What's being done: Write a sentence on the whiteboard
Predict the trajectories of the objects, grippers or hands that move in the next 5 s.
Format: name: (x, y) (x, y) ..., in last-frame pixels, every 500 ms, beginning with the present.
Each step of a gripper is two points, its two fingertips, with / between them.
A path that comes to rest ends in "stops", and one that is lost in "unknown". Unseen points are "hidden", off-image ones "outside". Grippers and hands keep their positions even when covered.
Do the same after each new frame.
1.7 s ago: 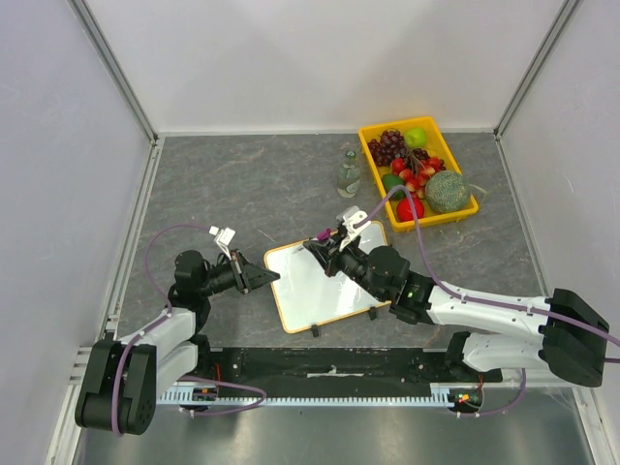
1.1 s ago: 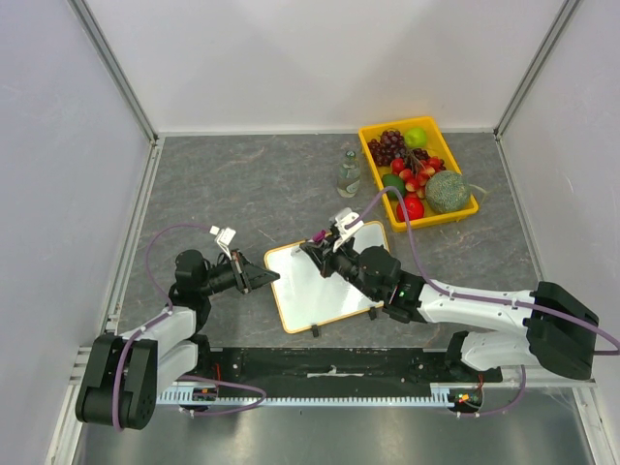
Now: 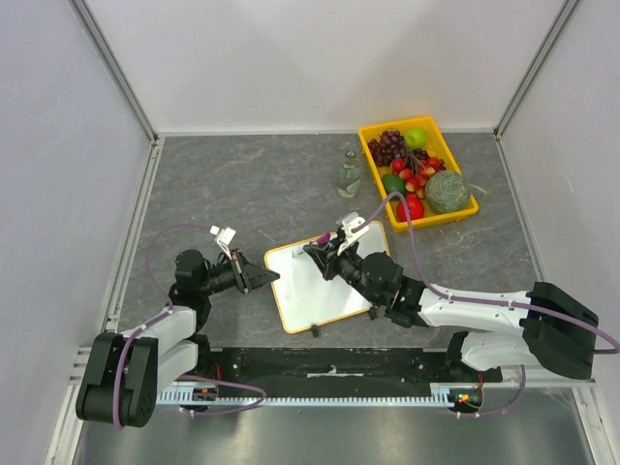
marker with magenta cap: (311, 245) (315, 245) (318, 245) (320, 240) (318, 239) (315, 244) (317, 247) (324, 246) (329, 238) stops
robot's right gripper: (308, 244)/(308, 244) (308, 250)/(308, 250) (314, 243)/(314, 243) (317, 237)/(317, 237) (313, 238)/(313, 238) (311, 244)/(311, 244) (313, 246)/(313, 246) (319, 246)/(319, 246) (324, 234)/(324, 234) (322, 237)/(322, 237) (325, 241)/(325, 241)

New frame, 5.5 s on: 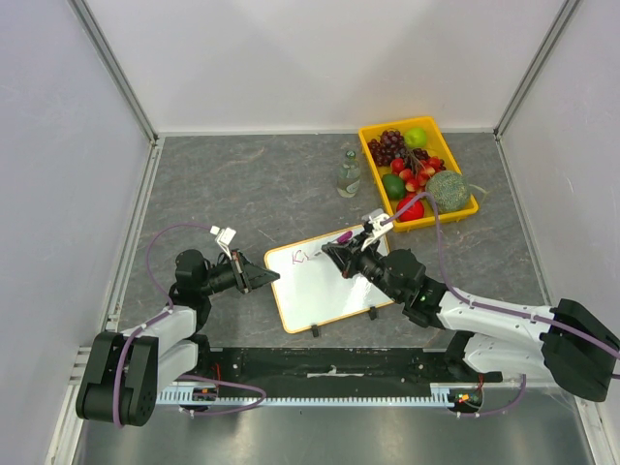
marker with magenta cap: (330, 246) (330, 242) (327, 237) (328, 234) (333, 234) (334, 238) (336, 243) (337, 243) (336, 240) stops
robot's right gripper: (326, 244)/(326, 244) (327, 239)/(327, 239) (323, 236)/(323, 236) (323, 233)/(323, 233) (327, 230)/(327, 230) (330, 235)/(330, 235) (332, 241)/(332, 241) (333, 243)/(333, 243) (332, 237)/(332, 237) (334, 233)/(334, 233) (337, 237)/(337, 237)

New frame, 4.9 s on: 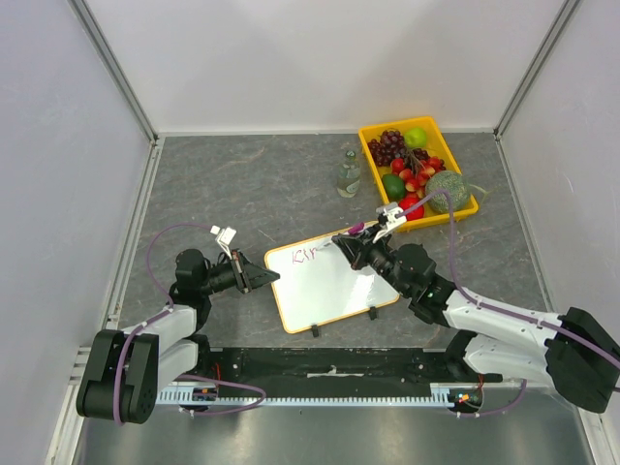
robot's right gripper: (336, 235)/(336, 235) (339, 241)/(339, 241) (341, 233)/(341, 233) (342, 234)/(342, 234) (339, 237)/(339, 237) (340, 239)/(340, 239) (345, 237)/(345, 237) (343, 230)/(343, 230) (343, 224)/(343, 224) (341, 224)/(341, 224) (344, 230)/(344, 230)

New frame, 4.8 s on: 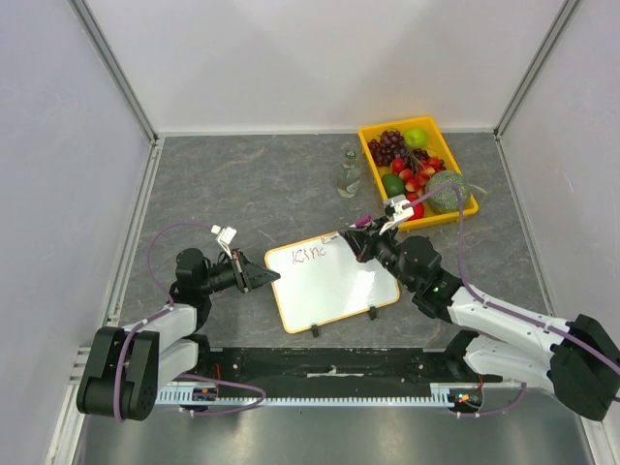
marker with magenta cap: (347, 231) (349, 235) (351, 238) (353, 233) (353, 233) (353, 236) (353, 237) (354, 234) (356, 234) stops
robot's right gripper: (343, 228)/(343, 228) (344, 233)/(344, 233) (346, 237)/(346, 237) (348, 229)/(348, 229) (348, 228)/(348, 228) (349, 235)/(349, 235) (349, 236)/(349, 236) (350, 230)/(350, 230) (353, 231)/(353, 231) stops

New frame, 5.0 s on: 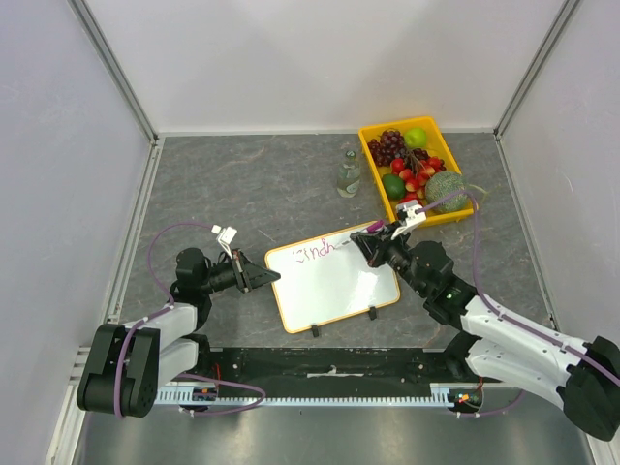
marker with magenta cap: (358, 235) (361, 233) (363, 232) (362, 233) (361, 234) (362, 236) (364, 233) (367, 226) (366, 228) (367, 230) (368, 233)
robot's right gripper: (355, 233)/(355, 233) (357, 230)/(357, 230) (360, 228)/(360, 228) (358, 227)/(358, 227) (354, 229)/(354, 229) (358, 235)/(358, 235) (361, 231)/(361, 231) (363, 223)/(363, 223) (363, 225)/(363, 225) (362, 228)/(362, 228) (364, 232)/(364, 232)

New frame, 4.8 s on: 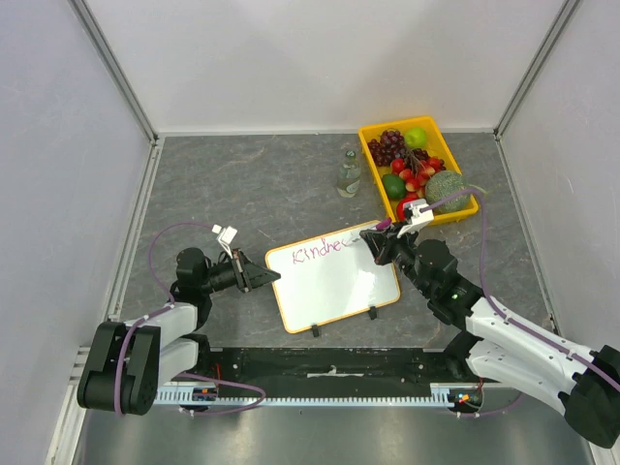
robot's right gripper: (365, 231)/(365, 231) (361, 233)/(361, 233) (367, 229)/(367, 229) (372, 225)/(372, 225) (369, 225)/(369, 225) (372, 229)/(372, 229) (368, 231)/(368, 231) (372, 227)/(372, 227) (372, 234)/(372, 234) (372, 237)/(372, 237) (354, 245)/(354, 245)

